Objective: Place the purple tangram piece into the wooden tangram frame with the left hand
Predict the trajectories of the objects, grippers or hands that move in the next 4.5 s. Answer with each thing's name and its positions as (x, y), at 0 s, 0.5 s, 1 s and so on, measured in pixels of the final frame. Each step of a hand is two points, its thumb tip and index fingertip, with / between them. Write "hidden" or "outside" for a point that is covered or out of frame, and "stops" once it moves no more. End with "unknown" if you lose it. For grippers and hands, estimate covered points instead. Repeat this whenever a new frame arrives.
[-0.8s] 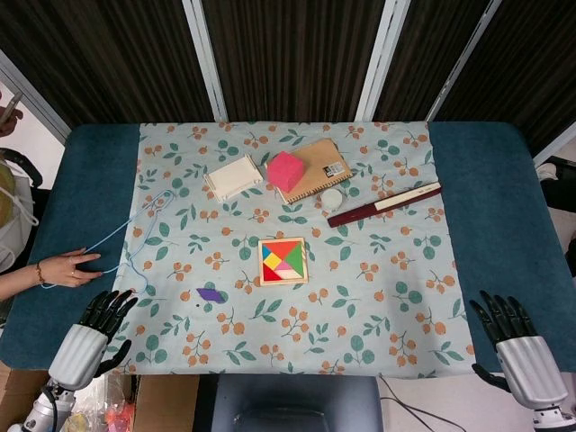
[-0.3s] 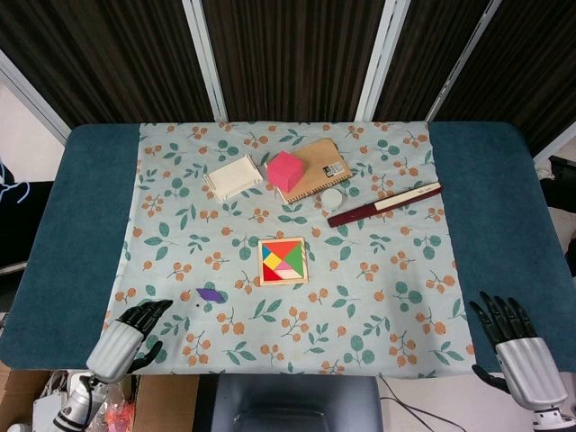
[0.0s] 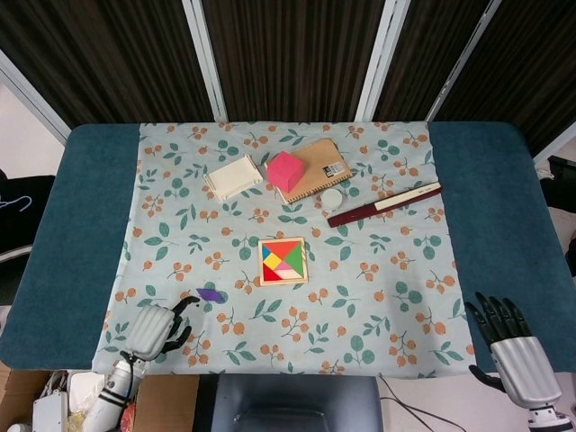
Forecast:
purple tangram piece: (211, 295) (211, 295) (211, 295) (215, 292) (243, 282) (276, 273) (287, 272) stops
light blue wire hanger: (7, 204) (7, 192) (6, 177) (4, 167) (4, 165) (5, 169) stops
left robot hand: (190, 328)/(199, 300) (203, 312)/(210, 289) (208, 303)/(213, 287) (213, 299)/(216, 286) (242, 289)/(244, 276) (274, 279)/(276, 266) (285, 279)/(287, 266) (288, 280)/(291, 267) (288, 281)/(291, 257) (295, 288)/(301, 266)
right robot hand: (470, 366)/(466, 302) (474, 367)/(470, 302) (475, 368)/(472, 303) (473, 368)/(470, 304) (474, 367)/(472, 302) (478, 364)/(478, 298) (483, 362)/(485, 295) (488, 362)/(491, 294) stops

